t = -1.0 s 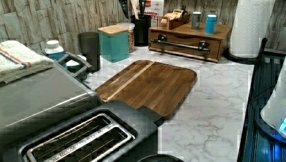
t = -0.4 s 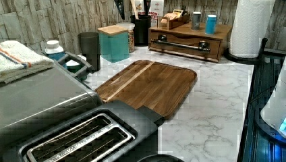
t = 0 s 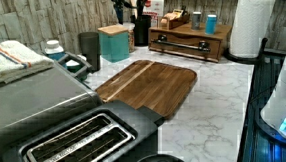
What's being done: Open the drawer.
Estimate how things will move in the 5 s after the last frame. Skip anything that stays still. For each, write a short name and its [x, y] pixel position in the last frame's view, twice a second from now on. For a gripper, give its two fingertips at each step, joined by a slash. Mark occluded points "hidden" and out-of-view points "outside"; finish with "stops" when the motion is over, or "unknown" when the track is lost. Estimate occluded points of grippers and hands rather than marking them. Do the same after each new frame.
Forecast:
robot gripper: [121, 24]/[139, 19] [138, 26]/[153, 20] [154, 28]/[167, 21] [163, 35]/[175, 28] [168, 47]/[178, 38] [160, 47]/[170, 38] [161, 50]/[171, 41] [164, 53]/[173, 44] [165, 57]/[174, 47] [167, 58]/[176, 48] [168, 58]/[176, 48]

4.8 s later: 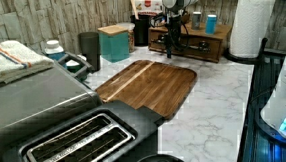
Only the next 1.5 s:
wooden drawer with metal handle: [189, 39] [188, 41] [182, 46] [176, 52]
robot gripper: [169, 58]/[177, 48] [165, 59]/[174, 49] [156, 66]/[166, 55] [147, 73]/[159, 61]

